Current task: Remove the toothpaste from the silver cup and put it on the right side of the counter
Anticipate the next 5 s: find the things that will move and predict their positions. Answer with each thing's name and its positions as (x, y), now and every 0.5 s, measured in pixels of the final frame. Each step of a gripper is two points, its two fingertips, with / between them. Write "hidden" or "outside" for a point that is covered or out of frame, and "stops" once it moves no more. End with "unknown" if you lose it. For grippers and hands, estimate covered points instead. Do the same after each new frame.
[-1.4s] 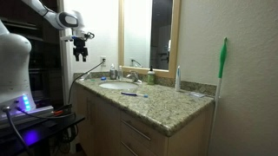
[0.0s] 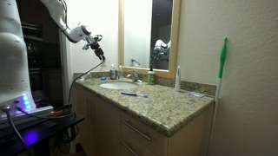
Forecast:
gripper: (104, 59)/(101, 60) (101, 56)/(101, 56) (103, 59)/(104, 58) (107, 61)/(110, 58) (107, 61)/(110, 60) (107, 62)/(110, 62) (109, 67)/(113, 65) (110, 67)/(114, 65) (111, 68)/(114, 66) (113, 68)/(114, 68) (110, 66)/(112, 65)

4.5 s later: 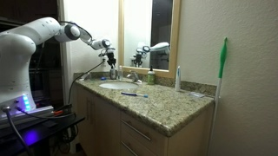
toothpaste tube: (113, 71) (110, 67) (113, 57) (120, 48) (127, 47) (132, 52) (137, 57) (139, 62) (138, 69) (137, 75) (137, 81)
gripper: (113, 68)/(114, 68) (110, 65)/(112, 64) (111, 54)/(113, 53) (121, 43)/(124, 42) (124, 42)/(126, 41) (130, 44)/(133, 43) (140, 52)/(144, 51) (139, 59)/(143, 59) (139, 60)/(143, 61) (140, 71)/(144, 73) (139, 82)/(143, 84)

